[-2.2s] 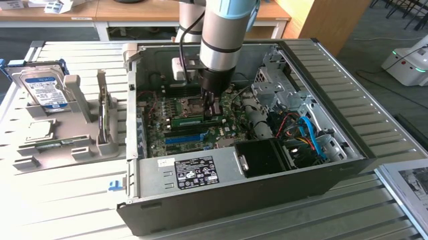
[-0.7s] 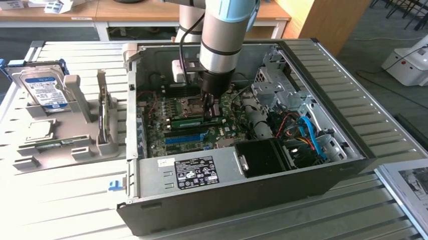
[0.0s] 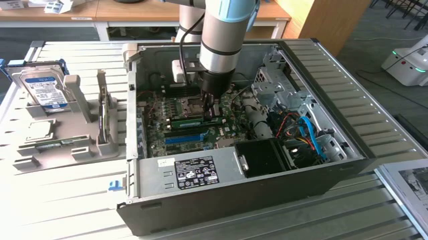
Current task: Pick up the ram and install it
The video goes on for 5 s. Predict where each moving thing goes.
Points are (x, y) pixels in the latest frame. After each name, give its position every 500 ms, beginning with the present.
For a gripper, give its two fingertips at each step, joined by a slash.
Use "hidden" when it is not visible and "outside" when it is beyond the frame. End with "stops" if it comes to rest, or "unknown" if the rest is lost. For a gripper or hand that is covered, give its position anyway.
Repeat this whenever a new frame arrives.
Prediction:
black robot gripper: (207, 121)/(207, 117) (207, 121)/(207, 117) (207, 121)/(207, 117) (208, 122)/(207, 116) (208, 122)/(206, 116) (208, 123)/(206, 115) (208, 122)/(206, 114) (208, 121)/(206, 113) (208, 120)/(206, 112) (208, 117)/(206, 110) (209, 115)/(207, 108)

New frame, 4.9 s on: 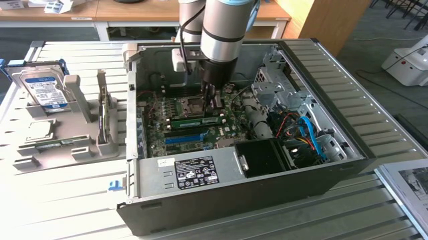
black robot gripper: (209, 115)/(207, 108) (209, 113)/(207, 106) (209, 111)/(207, 104) (209, 108)/(207, 102) (210, 106)/(208, 99) (210, 104)/(208, 97) (210, 102)/(208, 95) (211, 100)/(209, 93) (211, 99)/(209, 91) stops

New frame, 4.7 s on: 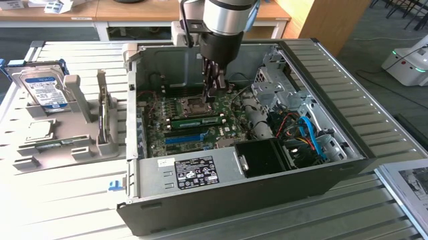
black robot gripper: (211, 97)/(209, 89) (212, 95)/(210, 88) (212, 93)/(210, 86) (212, 92)/(210, 84) (212, 90)/(210, 83) (213, 89)/(211, 82) stops

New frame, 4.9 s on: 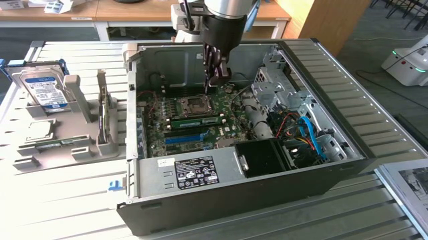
black robot gripper: (213, 86)/(211, 79) (213, 86)/(211, 79) (213, 86)/(211, 79) (213, 86)/(211, 79) (213, 85)/(211, 79) (215, 85)/(213, 78) (220, 84)/(218, 78) (224, 84)/(222, 77) (227, 83)/(225, 77) (230, 83)/(228, 76) (232, 83)/(230, 76)

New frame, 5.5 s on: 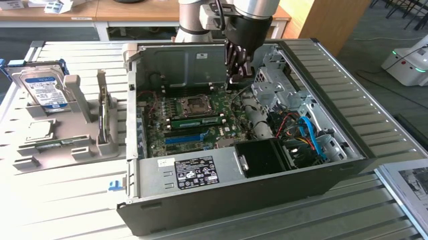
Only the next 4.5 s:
black robot gripper: (235, 83)/(232, 76) (234, 84)/(232, 77) (234, 86)/(232, 79) (233, 87)/(231, 80) (233, 89)/(231, 81) (233, 90)/(230, 83) (233, 91)/(230, 85) (232, 93)/(230, 86) (232, 95)/(230, 88) (231, 97)/(229, 89)

